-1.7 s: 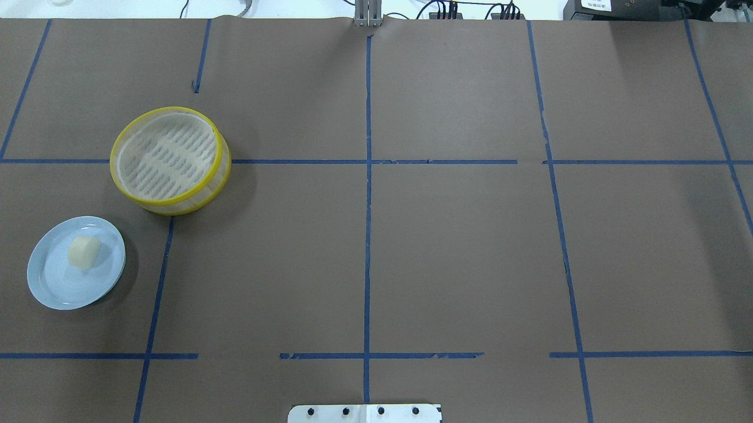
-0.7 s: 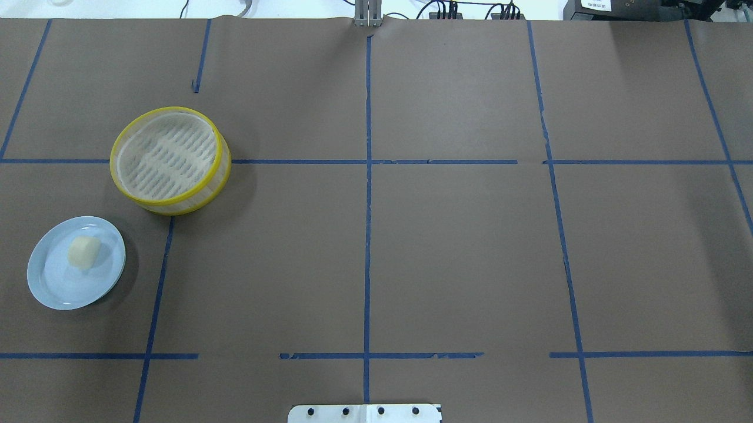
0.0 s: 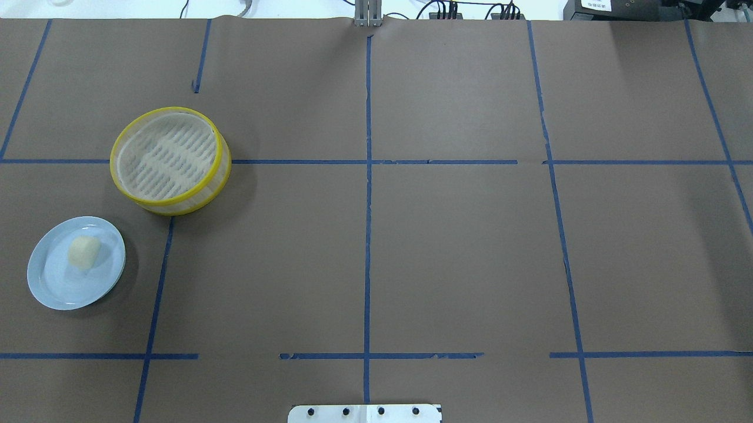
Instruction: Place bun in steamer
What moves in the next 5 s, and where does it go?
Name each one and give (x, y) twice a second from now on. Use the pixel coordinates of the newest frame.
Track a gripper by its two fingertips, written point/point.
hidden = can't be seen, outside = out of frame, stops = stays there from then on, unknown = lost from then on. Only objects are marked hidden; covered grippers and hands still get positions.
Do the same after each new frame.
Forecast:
white bun: (84, 251) (84, 251) (84, 251) (84, 251) (84, 251) (84, 251) (84, 251) (84, 251) (84, 250) (87, 245) (95, 226)
robot's left gripper: outside (36, 201)/(72, 207) (68, 238)/(107, 243) (55, 252)/(93, 258) (64, 248)/(101, 253) (72, 248)/(102, 252) (80, 251)/(101, 254) (82, 252)/(101, 255) (83, 252)/(100, 255) (87, 247)/(102, 249) (93, 225)/(108, 228)

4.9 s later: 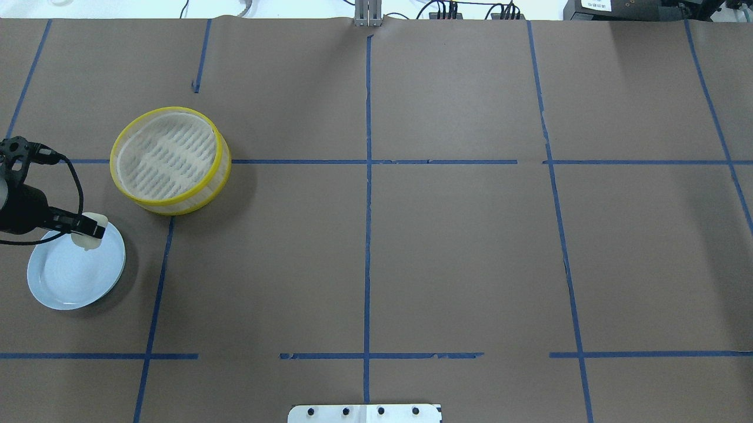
white bun: (89, 231) (117, 203) (146, 175) (163, 159) (164, 160) stops
robot's left gripper: (90, 231)/(105, 234) (117, 194)/(132, 196) (150, 170)/(165, 170) (162, 163)/(177, 163) (162, 164)/(178, 163) (163, 166)/(179, 165) (163, 167)/(182, 166) (163, 167)/(187, 167) (142, 143)/(182, 141) (89, 121)/(131, 121) outside/(3, 135)

